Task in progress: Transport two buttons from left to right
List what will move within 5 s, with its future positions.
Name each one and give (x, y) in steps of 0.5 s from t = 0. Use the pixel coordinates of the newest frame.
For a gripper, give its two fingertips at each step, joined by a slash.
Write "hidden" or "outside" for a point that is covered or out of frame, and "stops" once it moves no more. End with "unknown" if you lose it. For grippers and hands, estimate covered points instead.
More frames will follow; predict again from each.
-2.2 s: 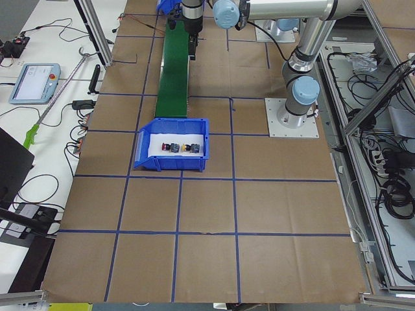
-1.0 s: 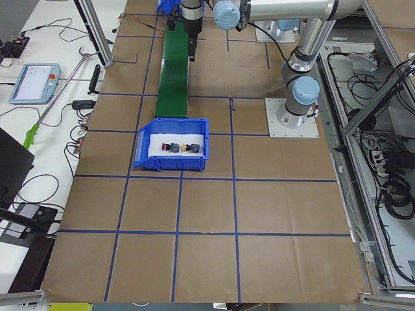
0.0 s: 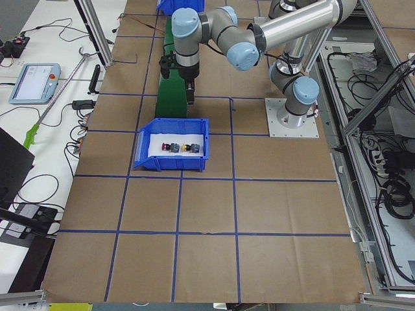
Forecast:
yellow-capped push button: (191, 148) (191, 148) (191, 148) (191, 148) (191, 148) (190, 148) (189, 146) (186, 137) (180, 122) (175, 107) (173, 85)
robot's left gripper: (191, 104)/(190, 88) (190, 131)/(189, 113) (189, 144)/(189, 127) (188, 149)/(189, 133) (191, 154)/(192, 138) (191, 154)/(192, 140) (190, 151)/(190, 144) (186, 147)/(186, 140) (184, 132)/(184, 125) (176, 112)/(176, 105) (175, 89)/(174, 83)

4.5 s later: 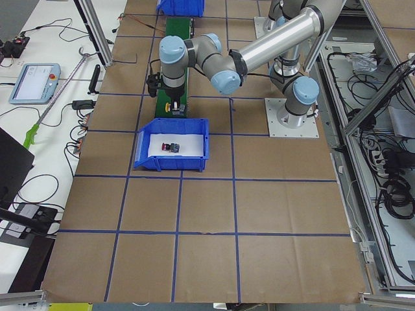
yellow-capped push button: (175, 108) (173, 86) (172, 85) (172, 86) (172, 88) (172, 85) (172, 83) hidden hidden hidden (174, 68)
robot's left gripper: (176, 113)/(176, 106) (175, 90)/(174, 84) (171, 90)/(170, 85) (173, 94)/(172, 89) (171, 94)/(169, 82) (174, 80)/(171, 66) (175, 78)/(173, 64) (172, 108)/(172, 92) (177, 138)/(177, 120) (169, 144)/(170, 127) (166, 151)/(168, 135)

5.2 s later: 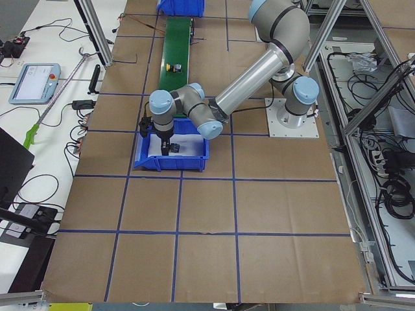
red-capped push button: (171, 148) (170, 148) (170, 148) (170, 145) (173, 133) (176, 120) (174, 112) (172, 104) (170, 96) stops
robot's left gripper: (167, 154)/(168, 137) (170, 156)/(171, 141) (169, 154)/(170, 144) (168, 151)/(168, 144) (170, 140)/(170, 133) (175, 127)/(176, 119) (172, 104)/(172, 97) (173, 90)/(172, 84) (170, 98)/(169, 92) (170, 102)/(170, 96) (165, 99)/(165, 86)
robot's right gripper: outside outside outside outside outside outside outside (184, 8)/outside (179, 13)/(181, 4) (176, 16)/(178, 7) (173, 22)/(177, 13)

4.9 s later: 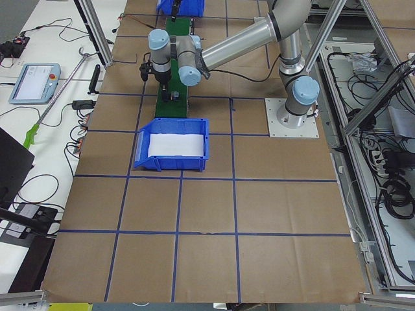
red-capped push button: (171, 96) (171, 93) (171, 90) (172, 86) (172, 83) (172, 80) (172, 78) (173, 75) (173, 72) (173, 70) (174, 67)
robot's left gripper: (166, 101)/(166, 89) (169, 84)/(168, 70) (186, 65)/(185, 52) (190, 64)/(189, 50) (192, 64)/(190, 50) (191, 61)/(190, 48) stops
robot's right gripper: (173, 20)/(177, 12) (172, 27)/(176, 20) (173, 33)/(177, 26) (177, 38)/(181, 30) (177, 36)/(180, 29) (177, 30)/(178, 26) outside outside outside outside (194, 2)/outside

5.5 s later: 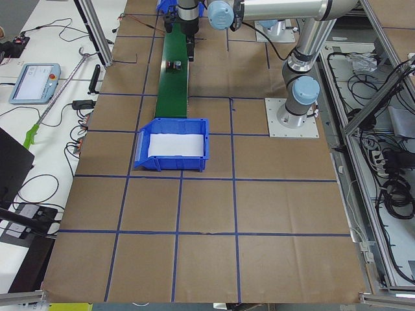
red-capped push button: (174, 65) (174, 63) (174, 61) (174, 59) (175, 56) (175, 54) (175, 52) (175, 49) (175, 47) (175, 45) (176, 42)
robot's right gripper: (193, 2)/outside outside outside outside outside outside (178, 4)/outside (175, 12)/(177, 4) (170, 19)/(173, 11) (170, 21)/(173, 14) (171, 23)/(174, 15)

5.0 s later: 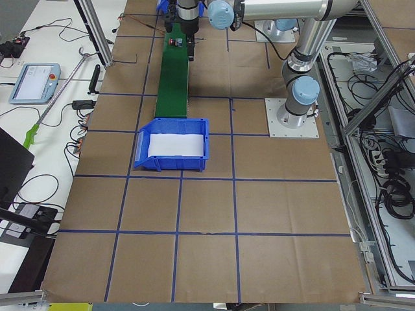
robot's right gripper: (172, 23)/(174, 15) (174, 28)/(176, 20) (176, 36)/(177, 28) (177, 39)/(179, 31) (177, 32)/(177, 28) (178, 4)/outside outside outside outside (179, 0)/outside (178, 2)/outside

